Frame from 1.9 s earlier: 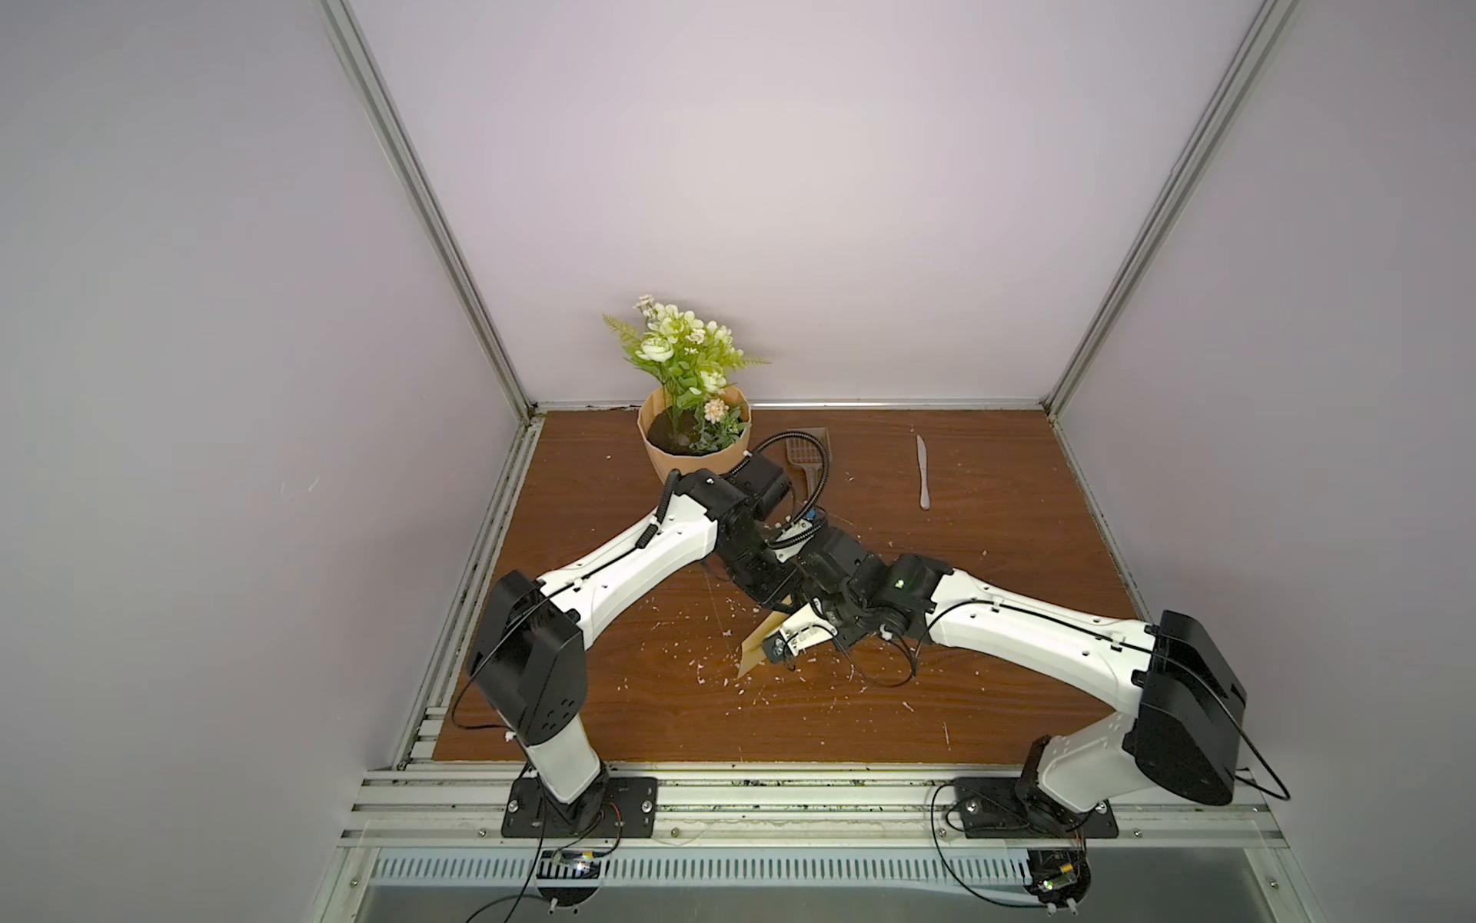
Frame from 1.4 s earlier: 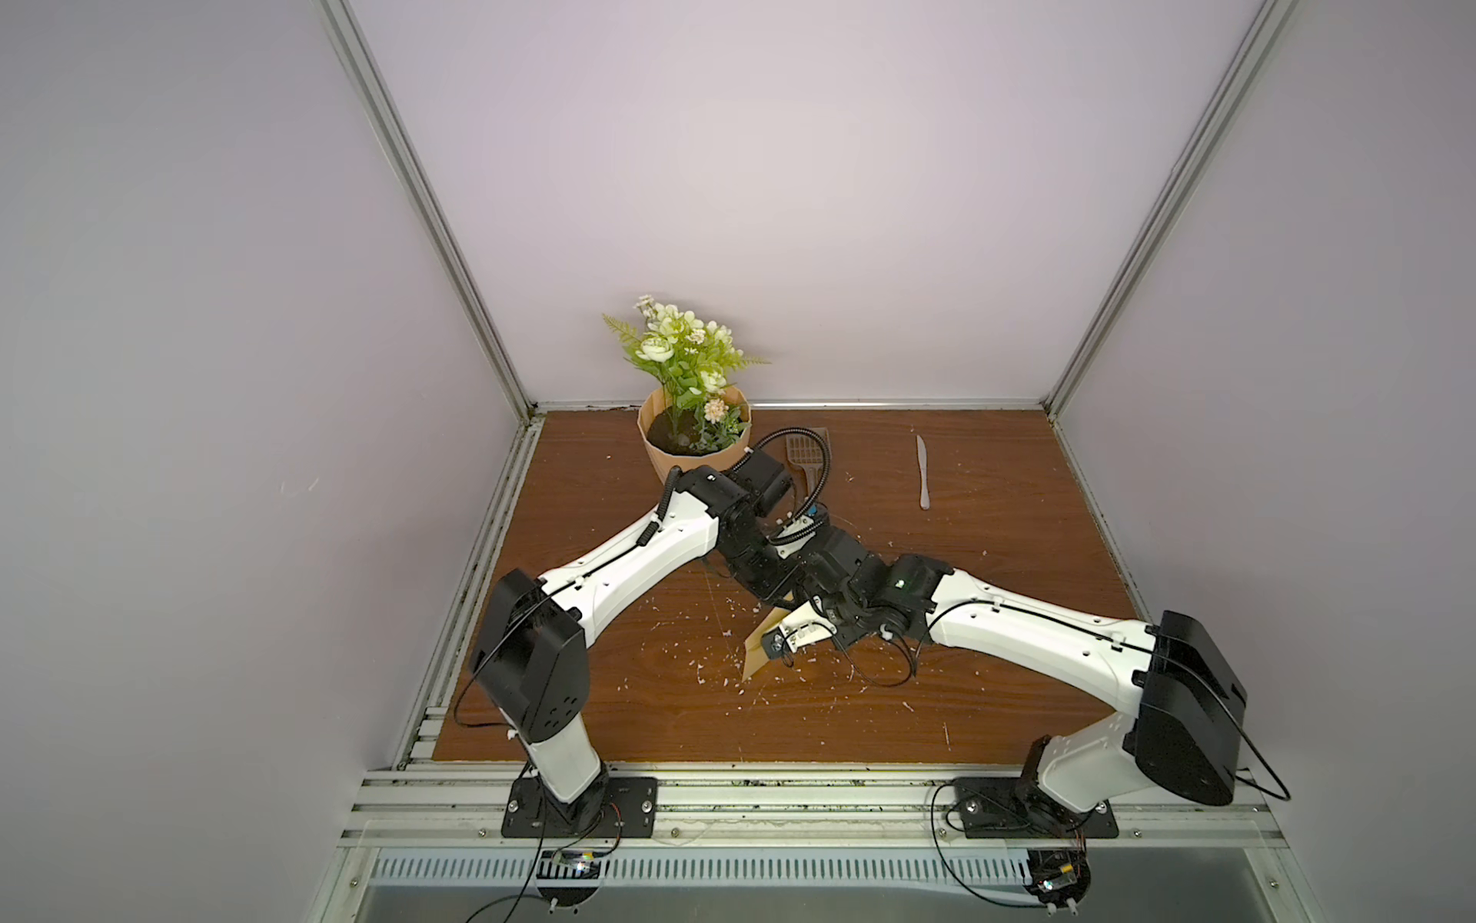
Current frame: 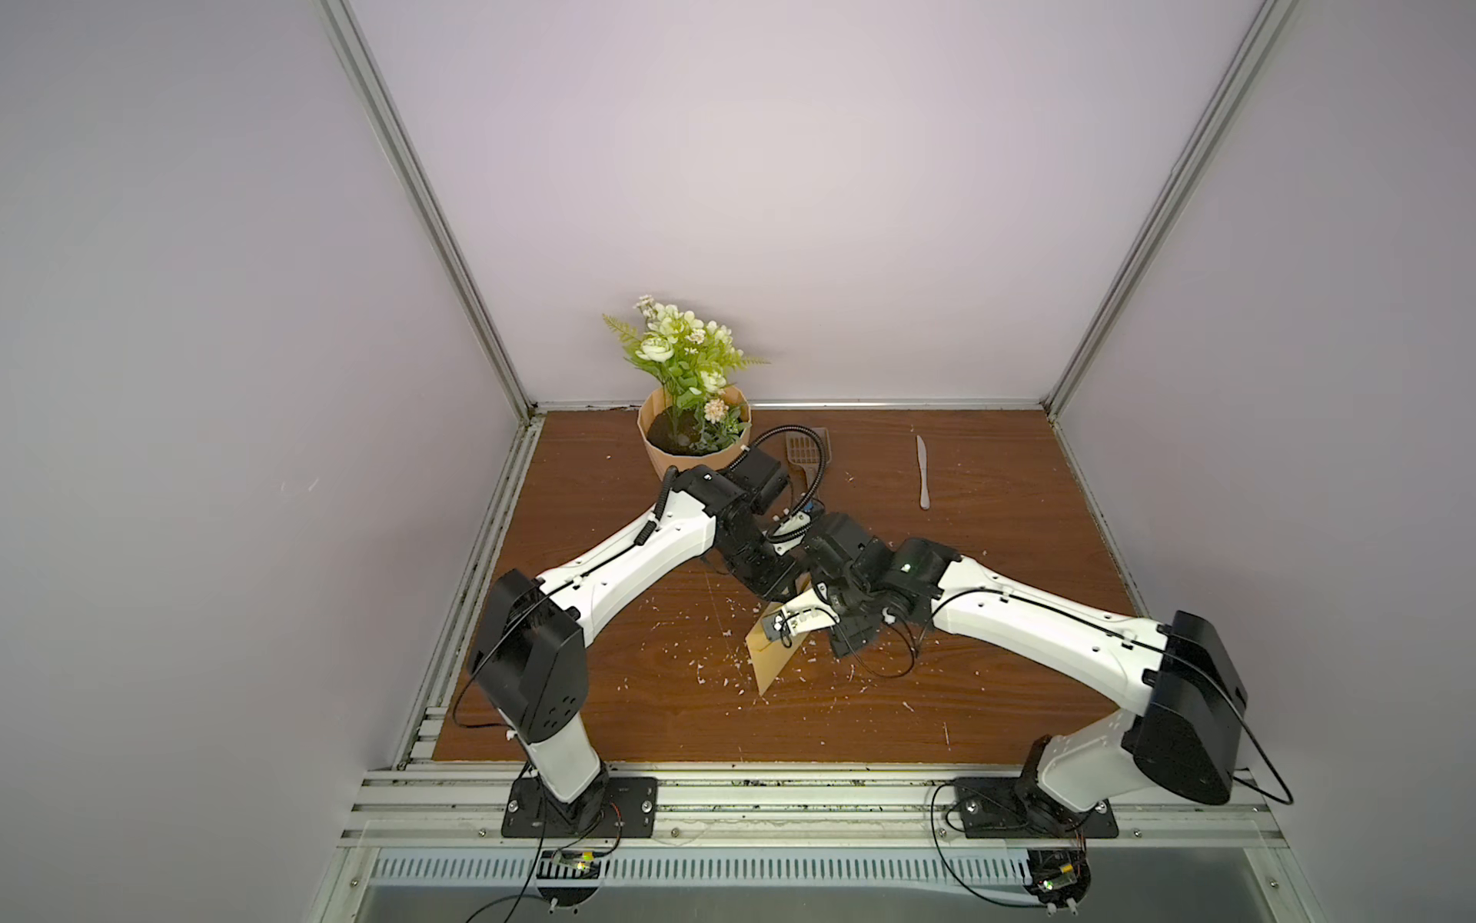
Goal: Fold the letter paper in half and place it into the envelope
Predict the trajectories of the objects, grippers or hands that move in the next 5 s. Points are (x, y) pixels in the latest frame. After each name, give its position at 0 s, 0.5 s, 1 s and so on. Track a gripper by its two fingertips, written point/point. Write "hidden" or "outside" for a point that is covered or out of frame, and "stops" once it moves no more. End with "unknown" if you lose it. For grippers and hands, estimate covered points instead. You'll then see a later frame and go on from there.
robot's left gripper: (798, 599)/(798, 599) (800, 611)/(800, 611) (778, 600)/(778, 600) (769, 589)/(769, 589) (772, 596)/(776, 598) (777, 612)/(787, 617) (784, 616)/(800, 623) (786, 616)/(804, 624) (795, 613)/(813, 619) (788, 612)/(806, 617) (781, 601)/(798, 605)
robot's right gripper: (830, 628)/(804, 570) (860, 577)/(875, 512) (872, 524)/(905, 505) (855, 588)/(855, 588) (831, 612)/(831, 612) (828, 611)/(828, 611) (828, 611)/(828, 611) (825, 605)/(825, 605) (842, 600)/(842, 600) (865, 579)/(865, 579) (860, 606)/(860, 606)

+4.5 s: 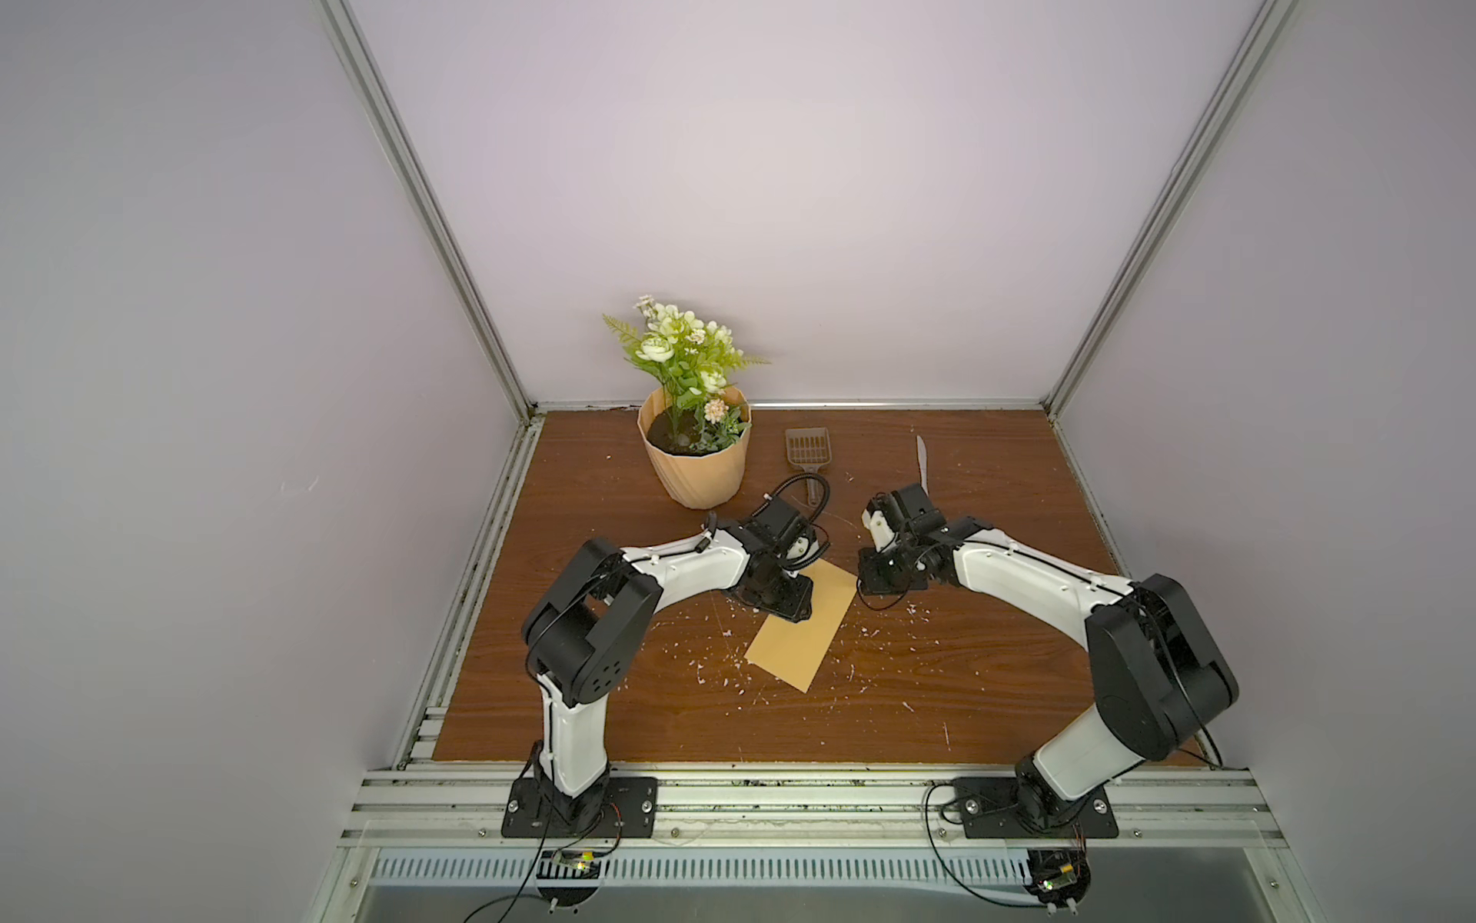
brown paper envelope: (803, 625) (794, 616) (762, 597) (740, 595) stops
robot's left gripper: (789, 612)/(806, 617) (781, 601)/(798, 605) (748, 581)/(764, 583) (726, 581)/(742, 583) (726, 581)/(741, 583) (727, 580)/(741, 583) (727, 574)/(742, 577) (734, 569)/(749, 573) (733, 570)/(754, 575) (751, 506)/(780, 512) (563, 492)/(616, 473)
robot's right gripper: (865, 579)/(865, 579) (860, 606)/(860, 606) (822, 598)/(822, 598) (807, 577)/(807, 577) (794, 535)/(794, 535) (793, 554)/(793, 554) (794, 604)/(794, 604) (799, 612)/(799, 612) (807, 593)/(826, 588) (843, 509)/(888, 503) (939, 481)/(994, 489)

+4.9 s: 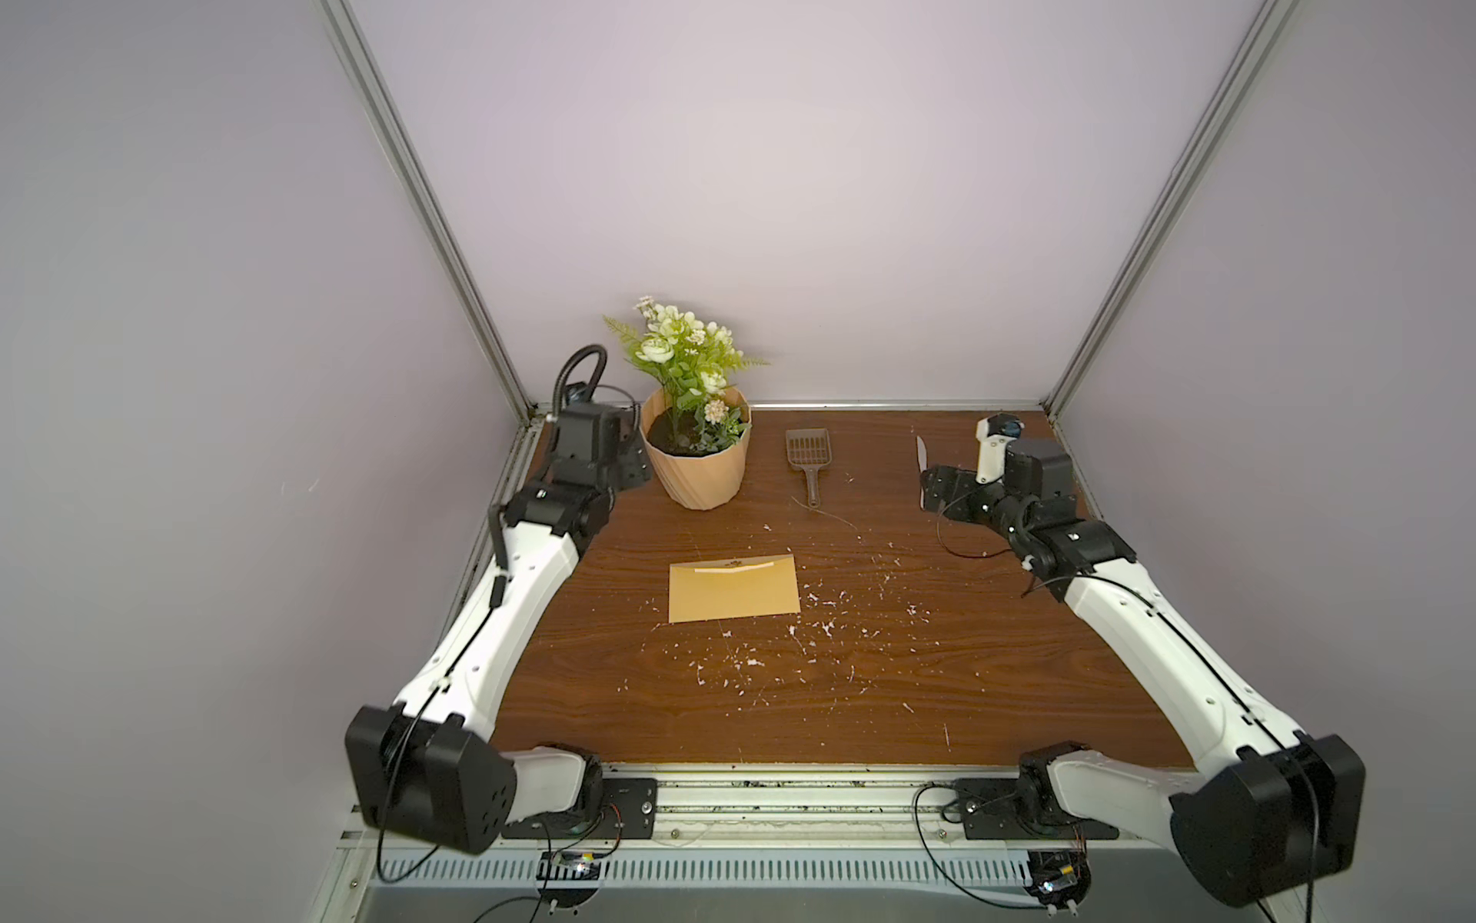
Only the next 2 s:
robot's left gripper: (596, 457)/(641, 444) (550, 589)/(606, 570) (563, 547)/(618, 533) stops
robot's right gripper: (921, 475)/(974, 480) (949, 584)/(1006, 590) (960, 591)/(1018, 595) (957, 543)/(1014, 546) (961, 527)/(1019, 530)

